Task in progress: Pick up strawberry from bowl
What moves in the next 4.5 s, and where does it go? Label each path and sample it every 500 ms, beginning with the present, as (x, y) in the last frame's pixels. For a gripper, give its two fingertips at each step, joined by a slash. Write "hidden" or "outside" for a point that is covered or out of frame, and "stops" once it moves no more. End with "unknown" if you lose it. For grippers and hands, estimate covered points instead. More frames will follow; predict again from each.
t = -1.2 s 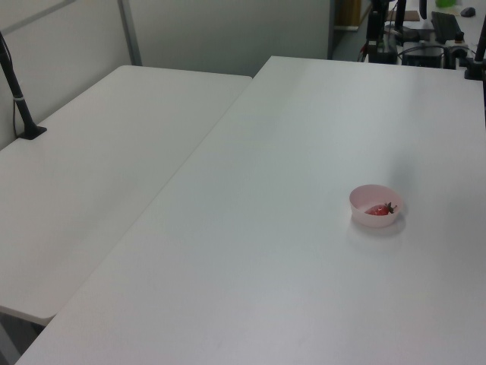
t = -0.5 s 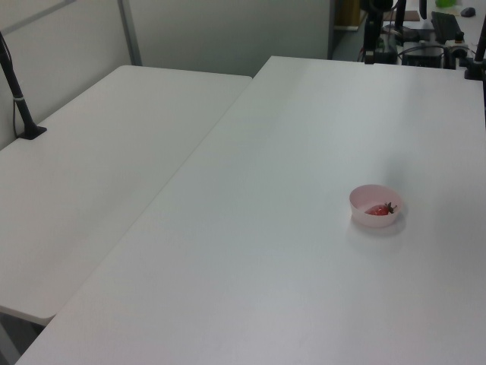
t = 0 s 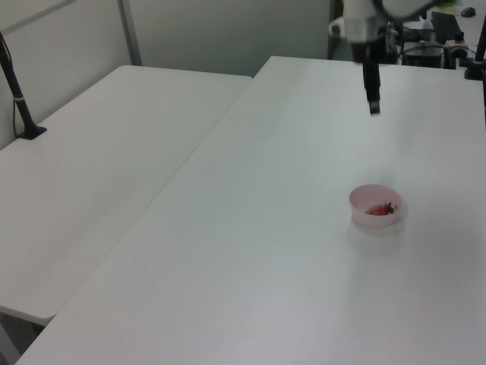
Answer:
red strawberry: (380, 211) (380, 211) (380, 211) (379, 210) (377, 209) (378, 191) (375, 160) (375, 134) (373, 133) (374, 140)
gripper: (374, 95)/(375, 112) (381, 155)/(387, 178) (376, 184)/(384, 208) (374, 197)/(380, 217) (381, 206)/(385, 217) (385, 188)/(389, 199) (379, 159)/(382, 168) (382, 124)/(382, 131) (381, 137)/(381, 146) (371, 119)/(371, 136)

